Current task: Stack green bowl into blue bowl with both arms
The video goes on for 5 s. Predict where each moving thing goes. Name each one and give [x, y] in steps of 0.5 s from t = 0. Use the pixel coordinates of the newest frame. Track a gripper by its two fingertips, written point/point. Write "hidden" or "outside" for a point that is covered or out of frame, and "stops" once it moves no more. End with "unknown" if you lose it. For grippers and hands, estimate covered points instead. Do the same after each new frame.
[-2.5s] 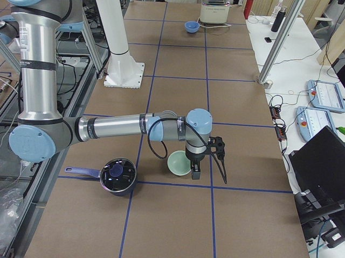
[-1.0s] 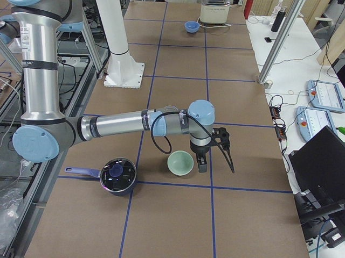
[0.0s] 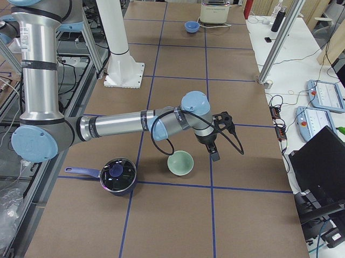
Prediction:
blue bowl: [192, 27] [192, 27] [192, 27] [192, 27] [192, 27] [192, 27] [194, 27] [197, 30] [203, 43] [204, 55] [195, 68]
robot's left gripper: outside outside [187, 4]/[189, 7] [190, 12]/[193, 15] [192, 18]/[194, 21] [191, 22]/[194, 24] [192, 24]/[192, 24] [196, 25]/[196, 25] [207, 33]/[208, 34] [204, 52]/[204, 52] [194, 66]/[194, 66]
robot's right gripper: [209, 142]/[216, 159] [208, 133]/[214, 150] [206, 133]/[211, 149] [206, 134]/[210, 150] [205, 134]/[210, 151] stops

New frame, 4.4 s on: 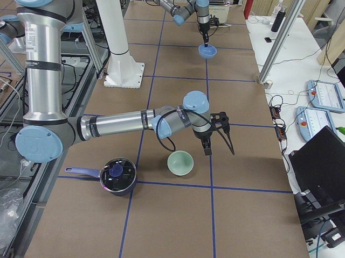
blue bowl: [207, 52] [198, 65] [190, 74] stops
green bowl: [180, 163] [180, 163] [180, 163] [180, 163] [180, 163] [180, 163] [180, 163] [180, 163] [181, 161] [183, 156] [187, 146]
robot's left gripper: [206, 46]/[206, 46] [196, 64]/[196, 64] [190, 68]/[190, 69] [189, 67]/[189, 70] [193, 47]/[193, 53] [202, 22]/[199, 27] [201, 9]/[198, 15] stops
robot's right gripper: [205, 136]/[209, 152] [205, 136]/[208, 153] [206, 135]/[208, 152] [206, 135]/[208, 152] [204, 139]/[207, 156] [192, 151]/[194, 169] [183, 164]/[185, 181] [182, 165]/[183, 179] [179, 170]/[180, 180] [179, 175]/[179, 176] [191, 157]/[191, 158]

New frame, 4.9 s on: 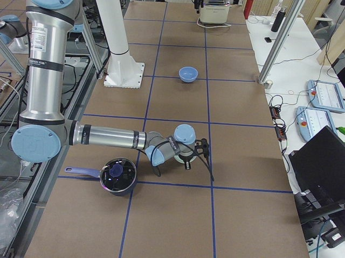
green bowl: [185, 152] [194, 117] [203, 82] [202, 66] [194, 67] [190, 69] [189, 73] stops
robot's left gripper: [202, 8]/[198, 14] [201, 9]/[198, 14] [201, 9]/[198, 15] [201, 10]/[198, 16] [201, 10]/[198, 16] [201, 10]/[198, 16] [201, 10]/[198, 16] [200, 10]/[198, 16] [199, 8]/[197, 13] outside/[192, 2] outside
robot's right gripper: [187, 162]/[187, 163] [210, 125]/[210, 126] [211, 84]/[211, 84] [198, 68]/[198, 68] [190, 70]/[190, 71] [188, 75]/[188, 75] [188, 73]/[187, 76] [196, 64]/[193, 73] [214, 77]/[215, 87] [214, 115]/[218, 128] [196, 154]/[201, 171]

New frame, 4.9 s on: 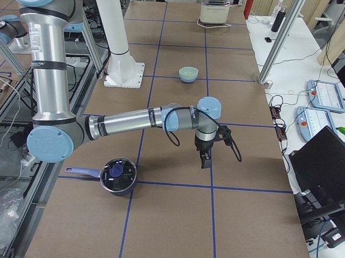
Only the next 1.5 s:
robot's right gripper: [200, 149]/[205, 165] [187, 165]/[190, 182] [184, 167]/[187, 185] [184, 168]/[186, 186]

